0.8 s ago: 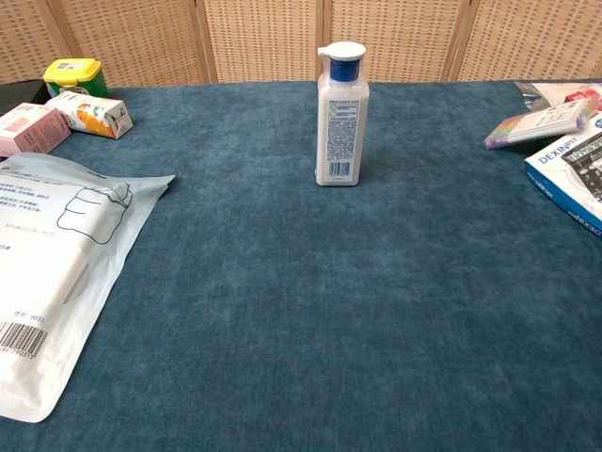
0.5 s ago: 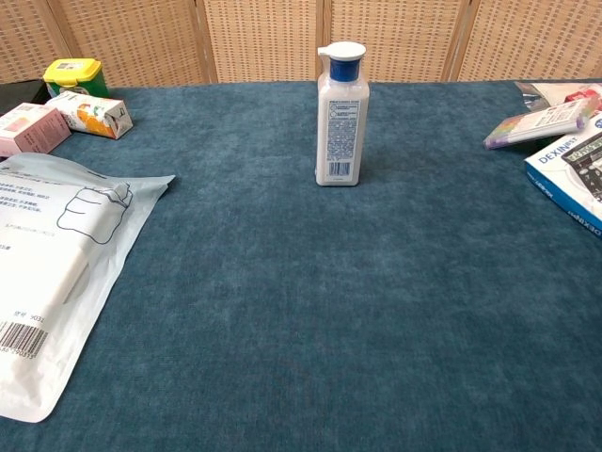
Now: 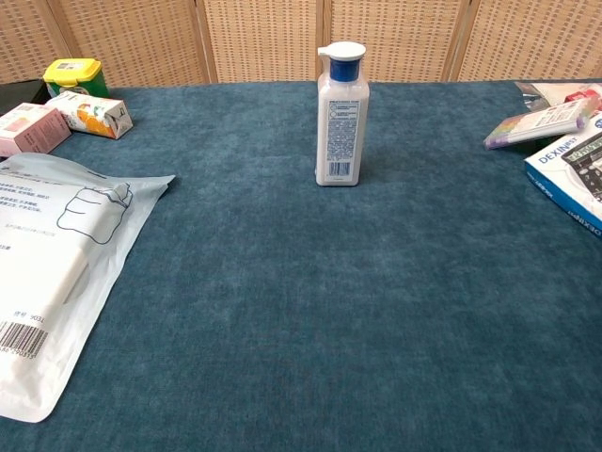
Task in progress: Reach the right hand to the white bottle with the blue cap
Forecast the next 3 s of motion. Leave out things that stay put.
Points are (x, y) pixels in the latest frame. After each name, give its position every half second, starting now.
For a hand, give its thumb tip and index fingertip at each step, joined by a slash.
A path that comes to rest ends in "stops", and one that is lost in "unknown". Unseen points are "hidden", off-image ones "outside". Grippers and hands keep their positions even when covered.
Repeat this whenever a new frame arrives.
right robot hand: outside (496, 141)/(477, 50) (444, 141)/(430, 62) (393, 141)/(385, 73) (350, 137)/(351, 76) (331, 126)/(340, 77) (329, 122)/(345, 80)

